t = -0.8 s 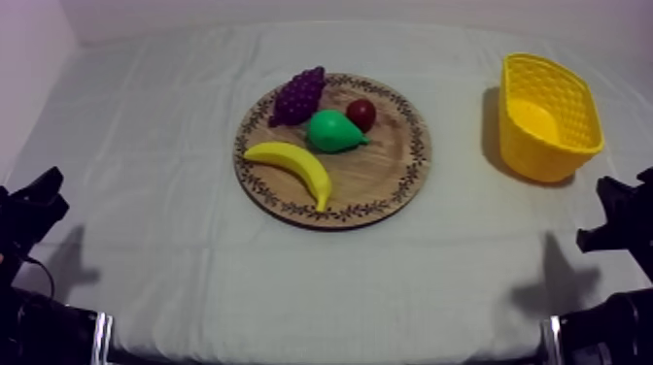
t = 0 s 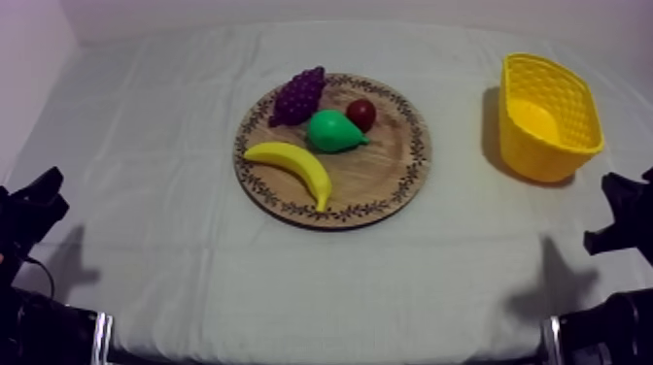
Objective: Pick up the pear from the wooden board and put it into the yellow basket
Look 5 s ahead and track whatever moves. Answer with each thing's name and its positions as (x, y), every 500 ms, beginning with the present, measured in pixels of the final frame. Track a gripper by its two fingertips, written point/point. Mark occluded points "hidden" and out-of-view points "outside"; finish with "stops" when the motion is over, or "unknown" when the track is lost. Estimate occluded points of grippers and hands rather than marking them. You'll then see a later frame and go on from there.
green pear: (335, 132) (335, 132) (335, 132) (335, 132) (335, 132) (335, 132) (335, 132) (335, 132) (335, 132) (339, 124) (393, 69)
robot's right gripper: (597, 178)/(598, 178) (626, 123)/(626, 123) (613, 17)/(614, 17) outside (456, 5)/outside (385, 60)/(419, 23) (345, 120)/(371, 77) (324, 146)/(348, 105) (316, 155)/(337, 118) (324, 150)/(338, 125) (366, 101)/(384, 77)

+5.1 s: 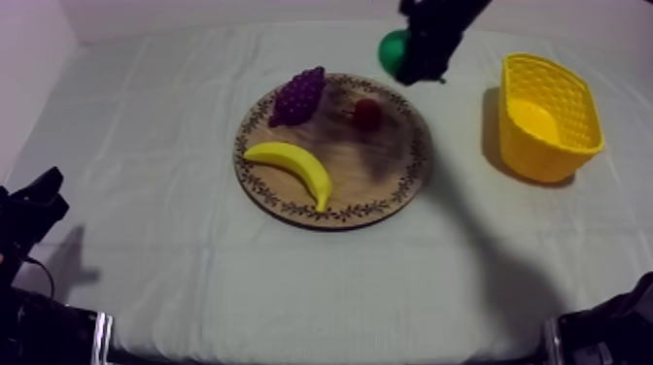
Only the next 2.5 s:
green pear: (406, 55) (516, 18) (518, 56) (521, 93) (523, 114) (524, 122)
robot's right gripper: (385, 87)/(405, 65) (485, 35)/(513, 28) (513, 68)/(551, 68) (537, 58)/(584, 67) (589, 53)/(619, 61) (607, 134)/(609, 134)

